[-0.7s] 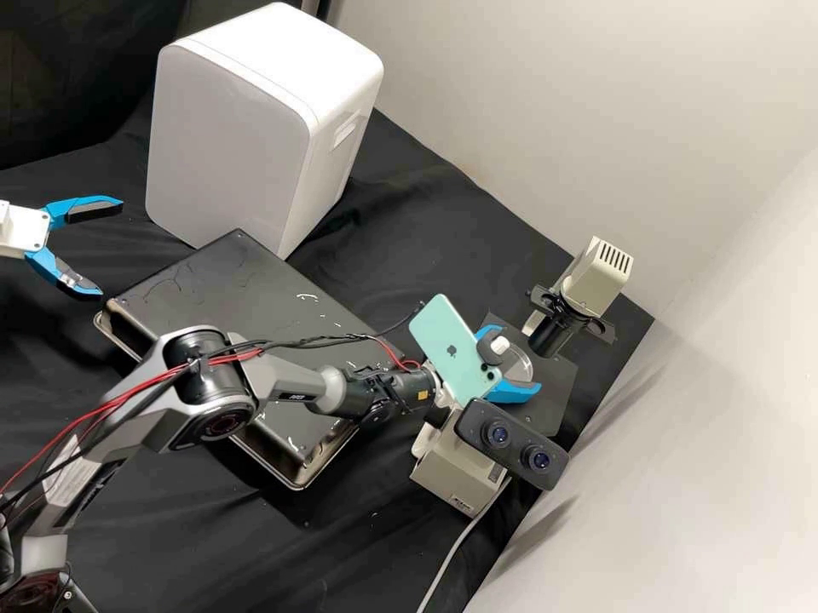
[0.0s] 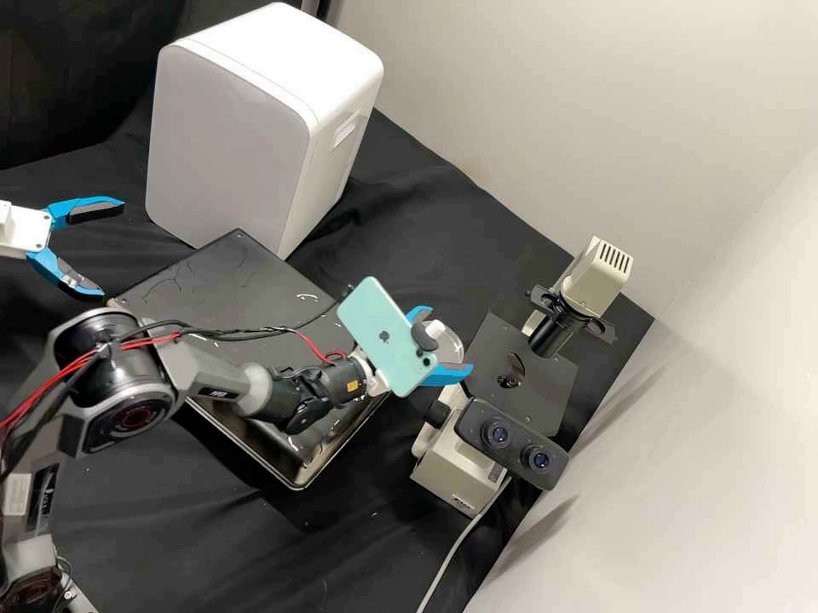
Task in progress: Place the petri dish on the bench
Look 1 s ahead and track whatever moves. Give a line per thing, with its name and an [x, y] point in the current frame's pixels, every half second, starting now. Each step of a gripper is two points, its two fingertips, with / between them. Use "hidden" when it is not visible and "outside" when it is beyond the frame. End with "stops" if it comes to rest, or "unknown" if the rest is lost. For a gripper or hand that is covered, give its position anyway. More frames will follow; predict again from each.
clear petri dish: [436, 349] [395, 340] [363, 350]
right gripper: [432, 309]/[473, 367] [388, 301]/[432, 359] [354, 313]/[399, 367]

